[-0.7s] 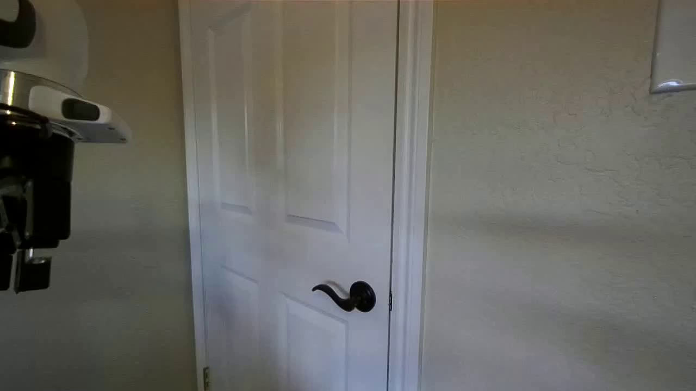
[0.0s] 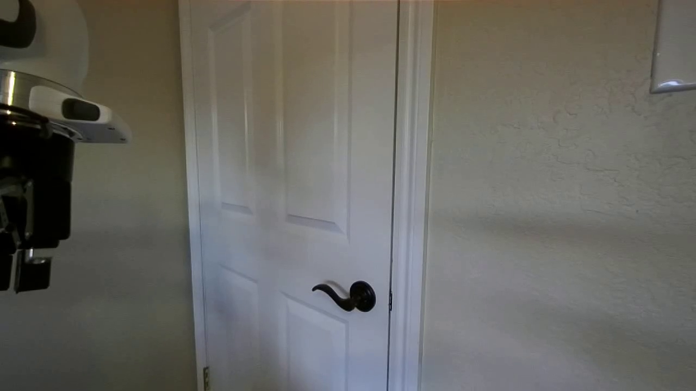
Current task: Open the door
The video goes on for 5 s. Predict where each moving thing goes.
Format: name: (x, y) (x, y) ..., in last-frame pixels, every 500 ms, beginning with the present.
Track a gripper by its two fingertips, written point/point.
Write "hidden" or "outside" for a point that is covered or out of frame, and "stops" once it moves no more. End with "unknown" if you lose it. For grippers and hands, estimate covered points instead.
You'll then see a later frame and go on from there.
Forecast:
gripper: (36, 286)/(0, 287) (47, 311)/(13, 306) (128, 352)/(115, 331) (194, 318)/(197, 301) (202, 316)/(205, 299) (226, 323)/(239, 297) (258, 320)/(278, 288) (276, 332)/(303, 297) (279, 334)/(307, 299) (300, 323)/(326, 289) (300, 315)/(328, 283)

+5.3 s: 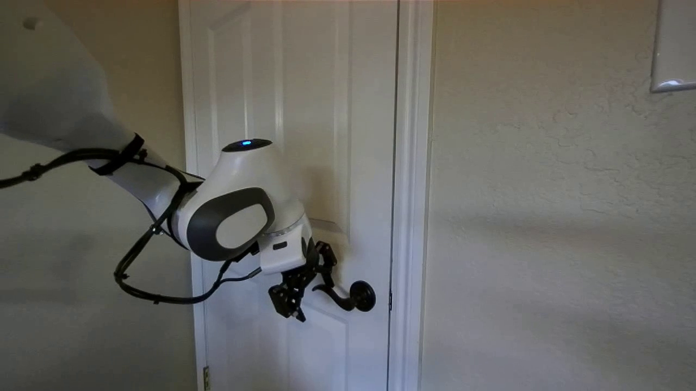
white panel door with dark lever handle: (295, 193) (295, 193) (295, 193) (295, 193) (293, 193) (292, 193) (285, 193) (278, 193) stops
gripper: (302, 319)/(329, 288) (321, 305)/(334, 287) (326, 299)/(332, 291) (328, 314)/(333, 306) (327, 318)/(332, 310) (321, 327)/(325, 318) (299, 334)/(304, 325) (264, 326)/(274, 309) (188, 289)/(211, 263) (132, 279)/(170, 256) (135, 287)/(171, 269)

